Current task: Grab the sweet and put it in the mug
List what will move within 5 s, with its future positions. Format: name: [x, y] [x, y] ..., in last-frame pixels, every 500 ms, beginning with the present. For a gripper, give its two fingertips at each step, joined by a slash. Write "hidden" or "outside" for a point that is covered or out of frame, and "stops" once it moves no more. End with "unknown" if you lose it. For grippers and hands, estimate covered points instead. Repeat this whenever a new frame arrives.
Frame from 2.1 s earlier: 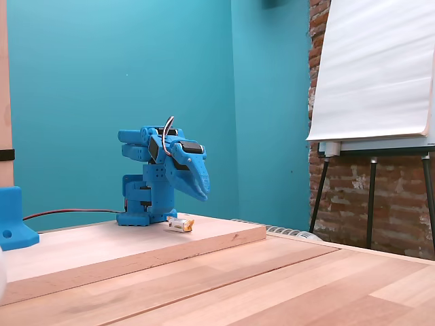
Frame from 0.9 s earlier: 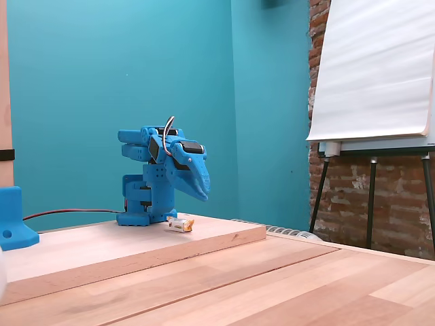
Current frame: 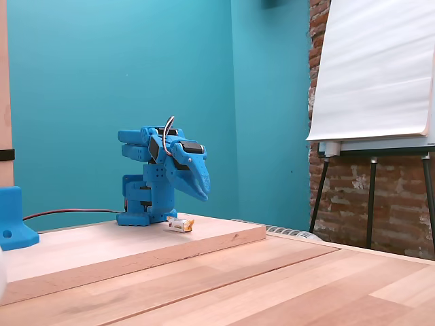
white and orange wrapped sweet: [180, 224] [180, 224] [180, 224] [180, 224] [180, 224] [180, 224] [190, 223] [205, 221] stops
blue robot gripper: [205, 200]/[207, 197] [204, 203]/[207, 198] [206, 192]/[209, 186] [210, 174]/[216, 168] [193, 182]/[201, 180] [173, 202]/[178, 200] [170, 215]/[184, 212] [176, 220]/[205, 216] [176, 214]/[208, 208] [176, 214]/[212, 206] [191, 208]/[227, 200]

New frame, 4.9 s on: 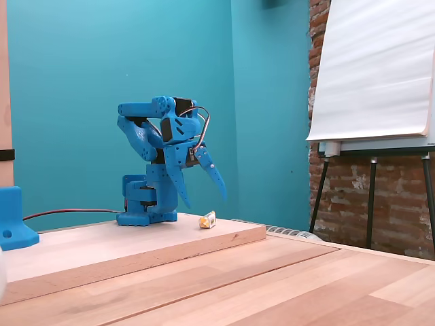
white and orange wrapped sweet: [207, 220] [207, 220] [207, 220] [207, 220] [203, 220] [198, 221] [203, 167] [178, 149] [105, 145] [50, 131] hidden
blue robot gripper: [190, 208]/[226, 200] [198, 211]/[231, 200] [194, 216]/[229, 208] [193, 224]/[228, 215] [192, 225]/[211, 223] [192, 225]/[205, 223] [200, 175]/[211, 170] [173, 153]/[187, 153] [100, 143]/[111, 149] [46, 129]/[54, 134] outside

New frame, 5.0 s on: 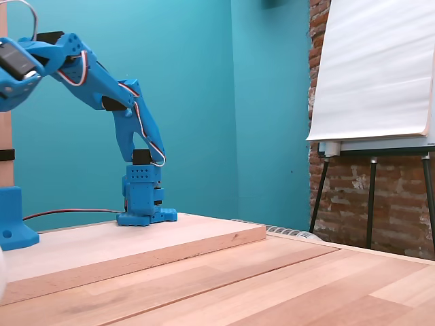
blue robot gripper: outside outside outside outside outside outside [3, 165]/[0, 170] [89, 195]/[92, 196] [180, 223]/[188, 219] [196, 216]/[204, 210] [197, 213]/[204, 207]

